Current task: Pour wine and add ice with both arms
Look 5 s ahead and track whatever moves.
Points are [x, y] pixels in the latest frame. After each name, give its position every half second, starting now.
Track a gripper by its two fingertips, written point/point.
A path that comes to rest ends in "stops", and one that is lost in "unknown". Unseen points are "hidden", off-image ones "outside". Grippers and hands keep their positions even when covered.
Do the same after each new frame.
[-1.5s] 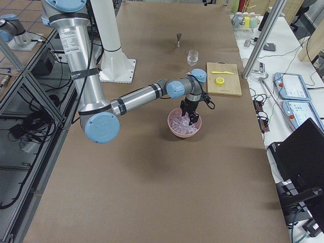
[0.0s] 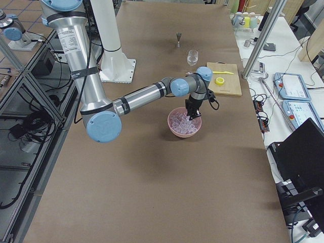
clear ice cube: [189, 119] [193, 101] [196, 82] [196, 68] [195, 56] [195, 48] [195, 48] [194, 51] [193, 55] [193, 59] [192, 62]
robot's left gripper: outside/[205, 5] outside/[204, 3] outside/[203, 2] outside/[199, 0] outside/[190, 1] outside/[188, 1] outside/[188, 1] outside/[188, 1] outside/[188, 1] outside/[186, 0] outside/[184, 1]
robot's right gripper: [187, 119]/[189, 122] [195, 100]/[197, 103] [197, 79]/[198, 83] [195, 59]/[195, 63] [193, 50]/[193, 54] [195, 45]/[196, 48] [196, 45]/[196, 49] [195, 47]/[195, 50] [195, 43]/[195, 52] [193, 41]/[193, 53] [193, 52]/[192, 65]

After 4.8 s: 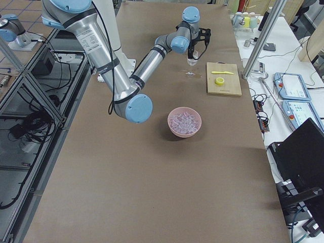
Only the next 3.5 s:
robot's left gripper: outside/[184, 0] outside/[184, 0] outside/[183, 0] outside outside stops
robot's right gripper: [192, 46]/[191, 58] [195, 65]/[193, 78] [193, 94]/[194, 107] [192, 123]/[196, 138] [183, 144]/[185, 161] [182, 148]/[183, 166] stops

